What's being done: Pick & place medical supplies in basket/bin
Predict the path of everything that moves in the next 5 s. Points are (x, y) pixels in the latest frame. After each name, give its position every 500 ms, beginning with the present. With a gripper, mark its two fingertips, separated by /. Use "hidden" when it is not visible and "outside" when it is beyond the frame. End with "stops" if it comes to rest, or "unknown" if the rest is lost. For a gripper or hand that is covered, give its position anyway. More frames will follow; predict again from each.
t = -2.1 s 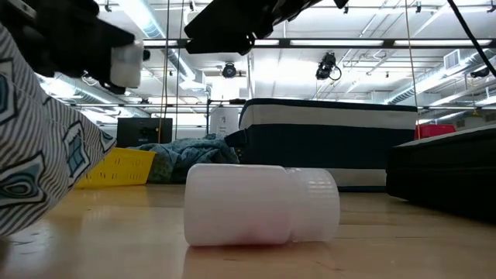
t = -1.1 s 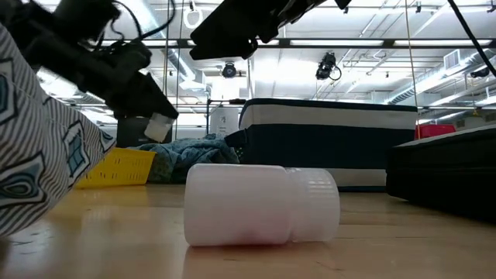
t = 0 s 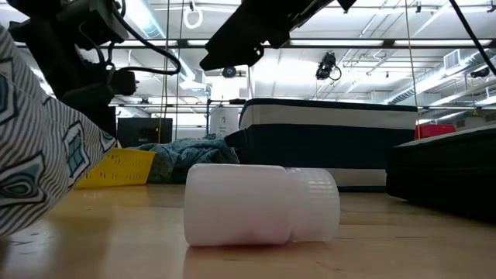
robot's left gripper: (113, 154)/(116, 155) (117, 151)/(124, 152) (187, 86)/(186, 74) (199, 56)/(193, 39) (201, 58)/(194, 42) (200, 59)/(194, 43) (200, 59)/(194, 43) (200, 58)/(193, 40) stops
robot's right gripper: (210, 51)/(203, 67) (221, 55)/(212, 72) (280, 86)/(257, 96) (304, 173)/(276, 156) (305, 196)/(276, 180) (302, 196)/(281, 184) (308, 190)/(288, 177) (295, 184)/(295, 179) (342, 177)/(312, 174) (322, 64)/(278, 104) (303, 139)/(266, 161)

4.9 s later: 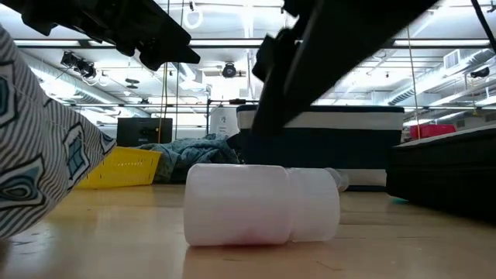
translucent pinkish pill bottle: (261, 205) (257, 203) (253, 202) (224, 147) (184, 78) (154, 22) (160, 15) (167, 9) (172, 3) (173, 5) (171, 8)
robot's left gripper: (200, 59)/(191, 40) (200, 59)/(191, 40) (200, 59)/(191, 41) (200, 60)/(191, 42) (204, 34)/(189, 10) (174, 15)/outside (171, 8)/outside outside outside outside outside
robot's right gripper: (295, 108)/(260, 139) (301, 193)/(262, 194) (279, 218)/(258, 208) (262, 202)/(248, 193) (198, 84)/(201, 85) (155, 16)/(161, 25) (163, 12)/(170, 17) (165, 1)/(171, 8) outside/(171, 5) (166, 2)/(172, 9) (162, 29)/(176, 42)

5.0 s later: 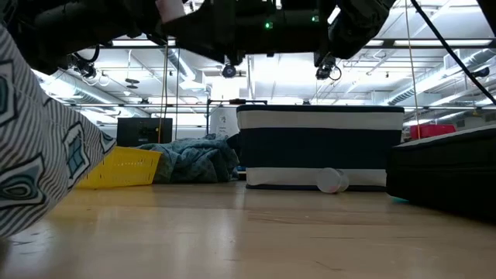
translucent pinkish pill bottle: (171, 8) (167, 36) (156, 83) hidden hidden hidden hidden hidden hidden hidden hidden
navy and white striped fabric bin: (319, 147) (319, 147) (319, 147) (319, 147) (319, 147) (319, 147) (319, 147) (319, 147) (319, 147) (318, 148) (308, 148)
robot's left gripper: outside (190, 24)/(184, 16) (181, 82)/(177, 77) (163, 118)/(163, 115) (146, 141)/(147, 140) (142, 147)/(142, 145) (157, 128)/(155, 121) (179, 42)/(165, 20) (183, 59)/(169, 39) stops
robot's right gripper: (162, 29)/(176, 42) (166, 69)/(176, 77) (170, 80)/(175, 88) (176, 90)/(180, 99) (176, 90)/(180, 100) (176, 89)/(180, 100) (180, 98)/(184, 107) (250, 163)/(237, 156) (322, 168)/(293, 159) (340, 165)/(312, 159) (357, 184)/(327, 175)

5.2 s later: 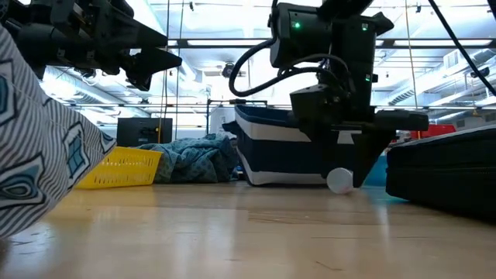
white pill bottle with green label: (340, 181) (341, 181) (344, 181) (333, 175) (271, 133) (193, 71) (169, 40) (162, 23) (160, 17) stops
robot's left gripper: (183, 61)/(170, 42) (183, 61)/(169, 42) (183, 61)/(169, 42) (183, 61)/(169, 42) (182, 63)/(169, 45) (177, 62)/(159, 45) (176, 46)/(155, 27) (181, 40)/(171, 27) (184, 38)/(177, 28) stops
robot's right gripper: (356, 187)/(326, 178) (351, 184)/(327, 176) (346, 182)/(335, 178) (345, 181)/(334, 177) (282, 140)/(272, 138) (186, 58)/(184, 61) (169, 35)/(171, 37) (161, 13)/(164, 17) (158, 8)/(162, 11) (158, 7)/(162, 11) (156, 5)/(165, 15)

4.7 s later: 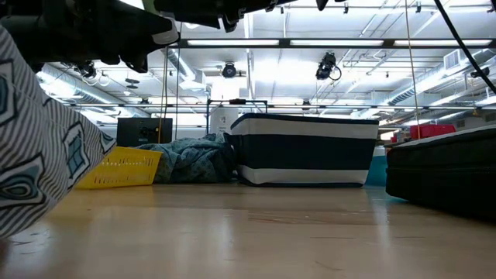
white pill bottle with green label: (160, 16) (163, 16) (163, 22) (164, 27) (167, 57) (174, 62) (159, 52) (148, 87) (131, 119) hidden hidden
robot's left gripper: (184, 38)/(178, 29) (185, 37)/(179, 28) (184, 45)/(178, 37) (184, 49)/(177, 41) (182, 77)/(178, 70) (183, 90)/(180, 80) (178, 65)/(169, 56) (157, 105)/(155, 101) (125, 143)/(126, 139) (111, 153)/(112, 149) (108, 155)/(109, 150)
robot's right gripper: (158, 7)/(163, 13) outside/(163, 10) outside outside (334, 16)/(322, 34) (344, 21)/(330, 39) (348, 19)/(332, 37) (349, 21)/(332, 39) stops

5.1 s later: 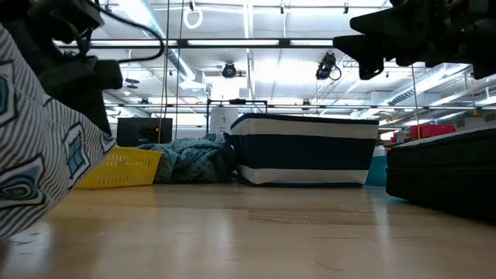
grey fabric bag with teal square pattern: (40, 141) (40, 141) (40, 141) (40, 141) (40, 142) (35, 127) (28, 109) (116, 131) (140, 110) (146, 88) (177, 101)
robot's left gripper: (112, 151)/(112, 145) (159, 79)/(155, 66) (162, 49)/(148, 25) (91, 46)/outside outside outside outside outside outside outside outside
robot's right gripper: (349, 25)/(332, 42) (349, 25)/(332, 42) (349, 25)/(332, 42) (343, 49)/(328, 61) (345, 45)/(328, 58) (344, 50)/(328, 62) (343, 52)/(328, 63) (344, 51)/(329, 63) (350, 46)/(332, 60) (364, 36)/(339, 55) (381, 38)/(355, 55)

